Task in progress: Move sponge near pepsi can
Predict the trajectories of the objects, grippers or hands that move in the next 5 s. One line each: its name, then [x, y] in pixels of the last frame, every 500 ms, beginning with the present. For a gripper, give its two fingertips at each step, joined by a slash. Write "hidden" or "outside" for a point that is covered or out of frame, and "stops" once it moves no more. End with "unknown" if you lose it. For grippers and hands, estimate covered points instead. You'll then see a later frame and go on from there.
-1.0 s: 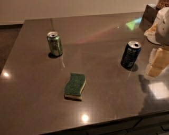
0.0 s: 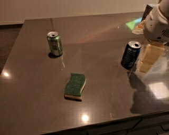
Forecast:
green and yellow sponge: [75, 86] [75, 86] [75, 86] [75, 86] [75, 86] [75, 86] [75, 86] [75, 87] [75, 87] [78, 84] [84, 78]
robot gripper: [141, 73]/[133, 32] [125, 72]/[115, 34] [110, 75]/[95, 40] [101, 83]/[84, 50] [96, 88]/[77, 56] [93, 92]/[73, 60] [90, 93]/[72, 64] [86, 93]/[72, 69] [83, 93]/[72, 74] [86, 89]/[76, 71] [92, 83]/[82, 65]

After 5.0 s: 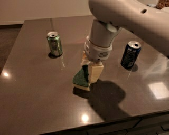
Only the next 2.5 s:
green and yellow sponge: [84, 78] [91, 72] [96, 68] [100, 66] [103, 64] [104, 63]
robot gripper: [92, 83]/[82, 65] [97, 77]/[89, 60] [102, 73]/[96, 56] [106, 71]/[100, 55] [108, 69]/[104, 53] [109, 68]/[105, 52]

